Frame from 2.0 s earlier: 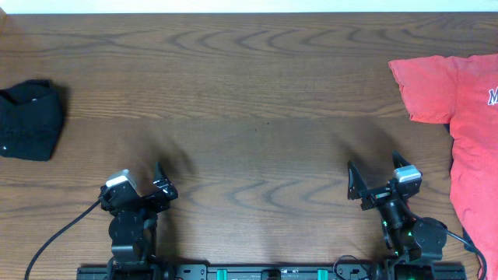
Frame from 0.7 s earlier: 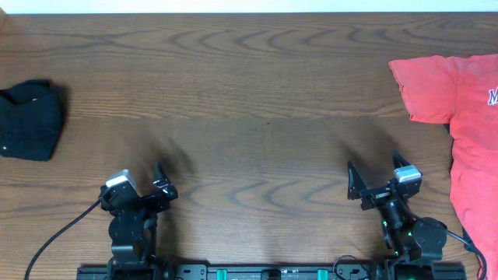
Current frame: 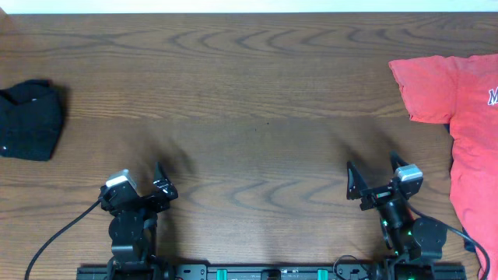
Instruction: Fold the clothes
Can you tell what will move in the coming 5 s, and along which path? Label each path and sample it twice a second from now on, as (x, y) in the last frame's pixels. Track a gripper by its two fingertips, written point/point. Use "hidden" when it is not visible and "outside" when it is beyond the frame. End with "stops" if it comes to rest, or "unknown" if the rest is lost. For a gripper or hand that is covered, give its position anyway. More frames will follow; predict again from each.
robot's left gripper: (123, 177)/(159, 163) (123, 176)/(159, 163) (152, 173)/(187, 171) (151, 154)/(188, 149) (161, 144)/(196, 138) (164, 147)/(199, 140) (166, 149)/(200, 141) stops
robot's right gripper: (349, 162)/(387, 153) (354, 146)/(392, 141) (358, 107)/(397, 108) (358, 110)/(398, 111) (380, 112)/(422, 117) (420, 119)/(458, 138) (429, 118)/(465, 137) (396, 98)/(430, 107) (387, 97)/(419, 100) (386, 104)/(418, 107) (396, 104)/(425, 108)

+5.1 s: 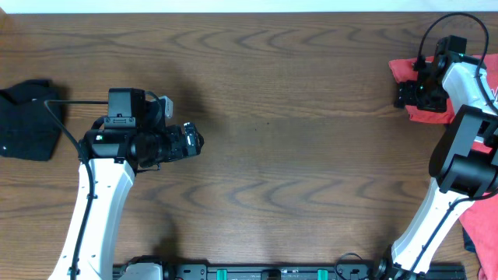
red t-shirt: (475, 136) (475, 136) (475, 136) (460, 136) (445, 136) (430, 136) (375, 133) (350, 134) (342, 137) stops
robot's left gripper: (169, 148)/(202, 141) (169, 149)/(202, 141) (169, 149)/(202, 141) (175, 147)/(196, 142) (183, 145)/(184, 145) (162, 150)/(163, 149) (156, 152)/(157, 152) (156, 152)/(157, 152) (155, 157)/(180, 151) (182, 155)/(201, 152) (185, 171)/(204, 168)
robot's right gripper: (397, 104)/(424, 107) (400, 104)/(422, 107) (412, 103)/(413, 103) (401, 102)/(401, 102) (382, 56)/(382, 56) (319, 52)/(319, 52) (238, 85)/(238, 85) (196, 122)/(222, 93) (273, 67)/(311, 50) (291, 111)/(330, 100) (314, 182)/(355, 175)

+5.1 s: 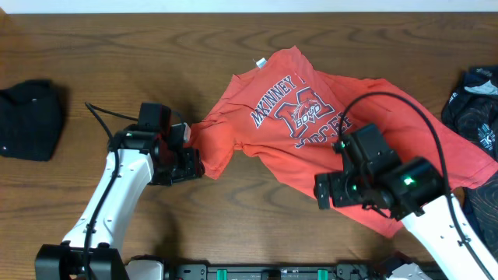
red t-shirt: (342, 137) (342, 137) (342, 137) (342, 137) (342, 137) (341, 136) (340, 135) (330, 127) stops
robot's left gripper: (185, 173)/(204, 170) (186, 173)/(205, 170) (186, 174)/(205, 171) (186, 174)/(205, 171) (186, 175)/(205, 171) (186, 176)/(205, 173) (187, 176)/(204, 173) (192, 171)/(205, 169) (208, 160)/(228, 158) (208, 177)/(230, 172) (222, 161)/(232, 157)
robot's right gripper: (315, 191)/(356, 186) (323, 218)/(361, 227) (331, 222)/(366, 241) (344, 203)/(372, 230) (355, 205)/(372, 224) (351, 202)/(376, 231) (368, 203)/(368, 203) (378, 154)/(378, 154) (368, 159)/(368, 159) (366, 162)/(366, 162) (366, 162)/(366, 162)

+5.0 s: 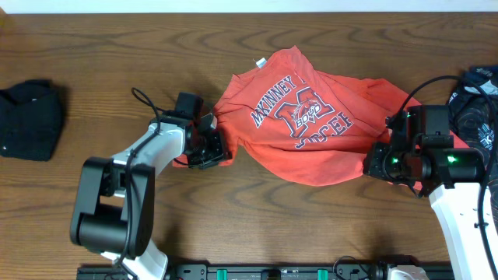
red t-shirt: (328, 127) (300, 135) (272, 142) (244, 150) (256, 167) (268, 184) (264, 166) (247, 127) (237, 118) (257, 127) (273, 130)
robot's left gripper: (222, 161)/(232, 157) (223, 160)/(224, 160) (177, 119)/(178, 119) (122, 132)/(123, 131) (82, 167)/(83, 167) (70, 182)/(71, 182) (44, 137)/(45, 136) (26, 75)/(28, 74) outside (34, 89)/(36, 88) (120, 48)/(121, 47)
robot's right gripper: (366, 162)/(366, 162) (372, 164)/(372, 164) (389, 134)/(389, 134) (434, 107)/(434, 107) (468, 138)/(468, 138) (495, 156)/(495, 156) (496, 119)/(496, 119) (463, 83)/(463, 83) (461, 87)/(461, 87) (449, 101)/(449, 101) (419, 79)/(419, 79)

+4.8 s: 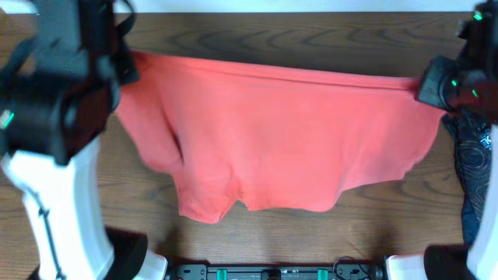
red t-shirt: (268, 132) (279, 128) (284, 121) (286, 116) (286, 122) stops
robot's left gripper: (97, 53)/(98, 52) (142, 50)/(143, 50) (162, 44)/(163, 44) (169, 38)/(174, 38) (161, 47)/(185, 46) (188, 65)/(195, 65) (212, 67)/(219, 67) (215, 127)/(225, 127) (212, 184)/(226, 183) (224, 207)/(241, 209) (222, 200)/(240, 201)
robot's right gripper: (430, 85)/(430, 85) (404, 80)/(404, 80) (392, 64)/(392, 64) (373, 35)/(376, 36) (370, 36)/(408, 44) (396, 42)/(440, 53) (388, 98)/(431, 110) (375, 131)/(415, 145) (369, 132)/(408, 145) (367, 132)/(405, 146) (364, 132)/(402, 145)

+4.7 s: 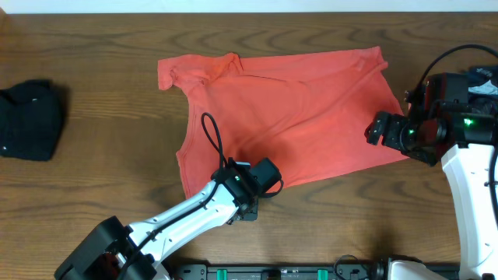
red t-shirt: (286, 123) (286, 124) (286, 124) (283, 129) (279, 136) (279, 136) (279, 136) (279, 136) (279, 136) (277, 138) (271, 154)
robot's left gripper: (226, 206)/(244, 208) (222, 199)/(228, 199) (216, 205)/(217, 205) (215, 193)/(216, 193) (204, 198)/(219, 200) (224, 225)/(236, 228) (220, 231)/(239, 235) (215, 216)/(234, 218) (219, 218)/(228, 218) (218, 228)/(218, 228) (210, 241)/(211, 241)

